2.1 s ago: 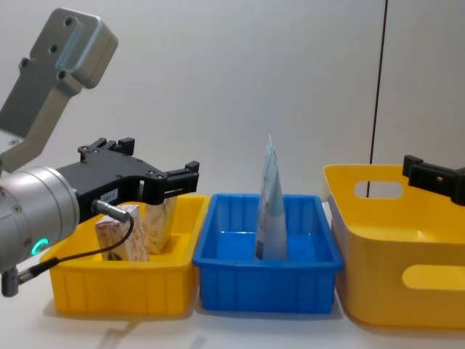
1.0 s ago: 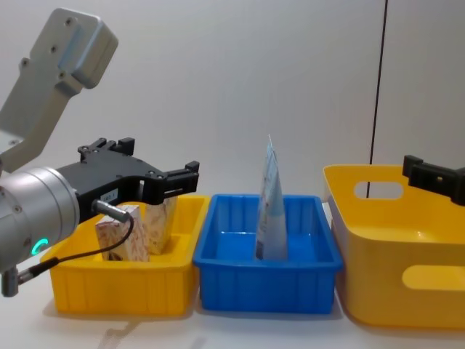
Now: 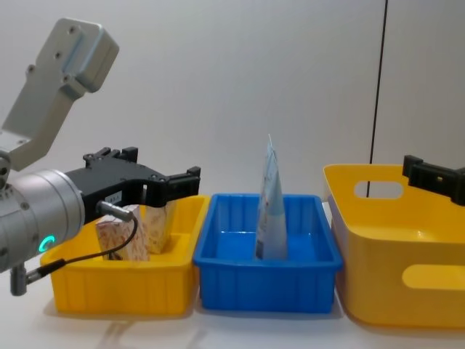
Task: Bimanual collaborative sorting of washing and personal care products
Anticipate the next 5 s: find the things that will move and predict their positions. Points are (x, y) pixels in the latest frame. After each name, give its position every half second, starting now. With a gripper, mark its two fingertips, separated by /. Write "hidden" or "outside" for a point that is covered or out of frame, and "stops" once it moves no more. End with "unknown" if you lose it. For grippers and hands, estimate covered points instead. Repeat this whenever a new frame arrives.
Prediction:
white soap box with red leaf pattern: (123, 245) (123, 245) (123, 245) (123, 245) (123, 245) (123, 245) (123, 245) (123, 245) (123, 245) (127, 244) (128, 232)
left gripper: (132, 154)/(196, 174) (121, 165)/(183, 178) (107, 179)/(170, 188) (100, 192)/(163, 199) (92, 207)/(153, 212) (83, 214)/(143, 217) (77, 220)/(136, 222) (83, 224)/(138, 225) (93, 224)/(139, 225) (110, 223)/(136, 224) (113, 210)/(135, 212)

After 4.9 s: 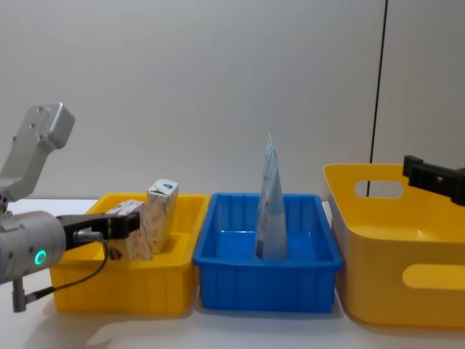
white soap box with red leaf pattern: (129, 241) (125, 196) (124, 129) (136, 100) (147, 71) (206, 85) (264, 130) (292, 169) (300, 190) (272, 190) (259, 187)
left gripper: (114, 219)/(136, 221) (110, 172)/(133, 174) (103, 102)/(132, 108) (113, 65)/(139, 75) (122, 28)/(146, 41) (182, 37)/(201, 56) (247, 79)/(262, 100) (279, 116)/(293, 137) (286, 135)/(302, 157) (260, 134)/(274, 157) (248, 131)/(261, 156)

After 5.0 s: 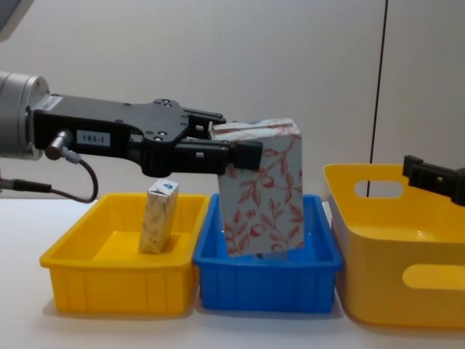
right gripper: (407, 165)/(464, 160) (401, 155)/(464, 150) (381, 140)/(437, 135) (358, 141)/(401, 133) (339, 154)/(366, 141) (342, 171)/(349, 149) (342, 183)/(337, 152) (324, 190)/(315, 151) (299, 196)/(290, 150) (270, 207)/(266, 153) (238, 213)/(240, 157)

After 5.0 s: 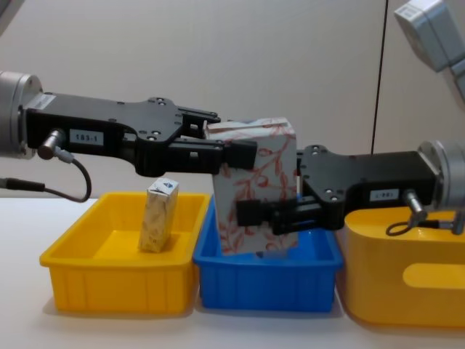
white soap box with red leaf pattern: (254, 186) (254, 179) (254, 172) (279, 175) (328, 172) (365, 152) (395, 135) (422, 126) (448, 121) (445, 131) (415, 135)
left gripper: (243, 129)/(255, 155) (243, 127)/(256, 159) (244, 125)/(257, 164) stops
right gripper: (238, 213)/(240, 157) (236, 205)/(237, 161) (233, 197)/(235, 165) (257, 202)/(259, 171) (303, 198)/(303, 167) (340, 174)/(340, 148) (371, 151)/(378, 131) (400, 138)/(411, 124) (424, 129)/(441, 120) (421, 139)/(443, 133) (396, 142)/(418, 138)

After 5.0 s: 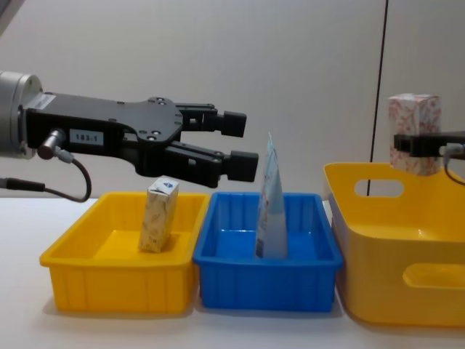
white soap box with red leaf pattern: (415, 135) (400, 138) (395, 145) (384, 217) (379, 228) (371, 238) stops
right gripper: (396, 142)/(418, 138) (382, 145)/(404, 142) (377, 152)/(399, 149) (357, 145)/(413, 143) (344, 128)/(402, 129) (337, 120)/(397, 123) (331, 135)/(393, 137) (315, 159)/(376, 161) (294, 182)/(352, 180) (272, 190)/(329, 183) (254, 192)/(309, 182)

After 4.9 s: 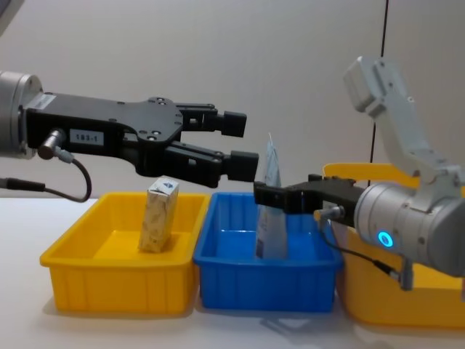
white soap box with red leaf pattern: (371, 241) (371, 241) (371, 241) (371, 241) (371, 241) (371, 241) (371, 241) (371, 241) (371, 241) (371, 241) (380, 234)
light blue and white tube: (272, 214) (272, 214) (273, 215) (274, 216) (275, 210) (278, 172) (317, 131) (379, 100) (422, 101) (428, 124) (429, 172)
right gripper: (256, 192)/(312, 182) (244, 192)/(300, 182) (254, 187)/(291, 181) (264, 182)/(281, 179) (272, 169)/(283, 168) (282, 127)/(293, 126) (326, 84)/(336, 84) (390, 53)/(400, 52) (431, 56)/(441, 54) (431, 80)/(442, 79) (408, 105)/(429, 99)

